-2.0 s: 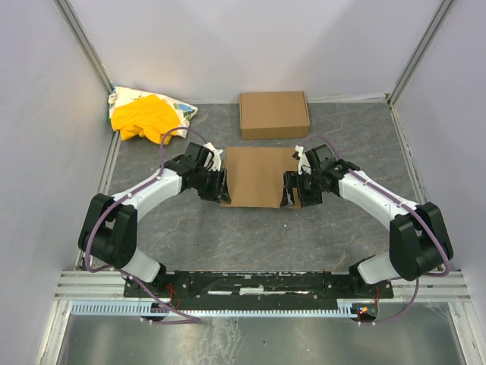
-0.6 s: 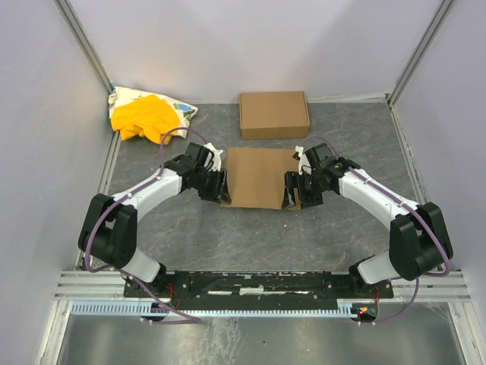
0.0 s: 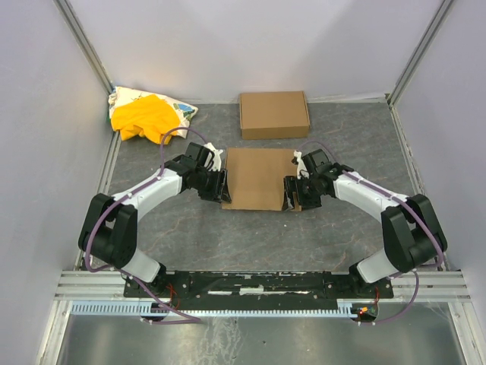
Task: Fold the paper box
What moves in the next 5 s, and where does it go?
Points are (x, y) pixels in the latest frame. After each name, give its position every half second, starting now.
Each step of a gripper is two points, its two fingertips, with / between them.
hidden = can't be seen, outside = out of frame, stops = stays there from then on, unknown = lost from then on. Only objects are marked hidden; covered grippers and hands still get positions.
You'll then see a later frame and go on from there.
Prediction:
robot's left gripper: (221, 201)/(231, 202) (221, 202)/(230, 203) (218, 202)/(231, 204) (222, 202)/(233, 203) (224, 203)/(234, 204) (225, 203)/(234, 203) (226, 203)/(235, 204) (225, 205)/(234, 206) (220, 203)/(231, 204) (216, 193)/(226, 194) (227, 203)/(227, 203)
robot's right gripper: (282, 210)/(300, 209) (283, 210)/(301, 209) (282, 210)/(300, 209) (281, 210)/(299, 209) (282, 209)/(299, 209) (282, 210)/(300, 209) (283, 210)/(301, 210) (281, 209)/(298, 209) (280, 209)/(299, 208) (286, 200)/(307, 198) (284, 179)/(284, 179)

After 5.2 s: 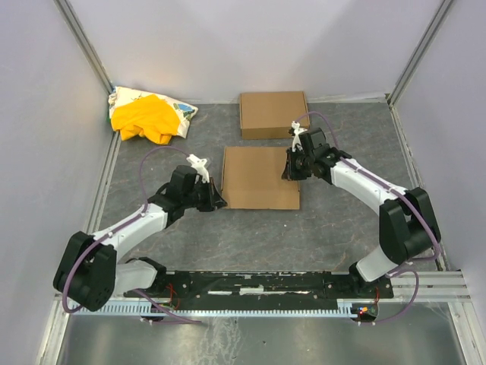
brown cardboard box: (260, 178) (263, 175) (266, 173) (267, 172) (267, 172) (268, 173) (271, 176) (270, 183) (268, 184) stops
robot's left gripper: (226, 204)/(226, 204) (224, 209)/(224, 209) (228, 192)/(228, 192) (227, 191)/(227, 191) (232, 196)/(232, 196) (236, 198)/(236, 198) (242, 194)/(242, 194) (243, 200)/(243, 200) (276, 229)/(276, 229) (288, 219)/(288, 219) (285, 213)/(295, 216)
robot's right gripper: (283, 176)/(283, 176) (282, 178)/(282, 178) (281, 180)/(281, 180) (276, 135)/(281, 135) (279, 138)/(283, 138) (276, 140)/(279, 140) (275, 149)/(277, 149) (273, 156)/(275, 155) (285, 161)/(286, 161) stops

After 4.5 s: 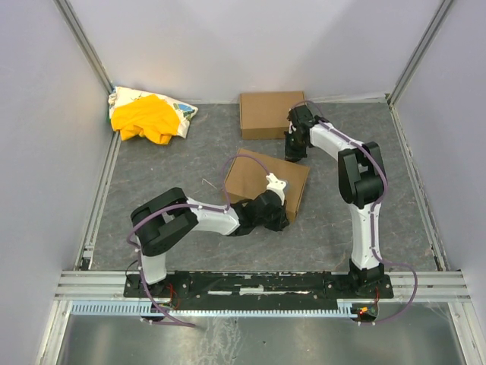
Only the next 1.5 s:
robot's left gripper: (288, 222)/(288, 222) (288, 215)/(294, 217) (250, 174)/(276, 183) (165, 183)/(194, 185)
robot's right gripper: (286, 162)/(287, 162) (284, 161)/(287, 162) (297, 131)/(322, 134) (314, 166)/(340, 170)

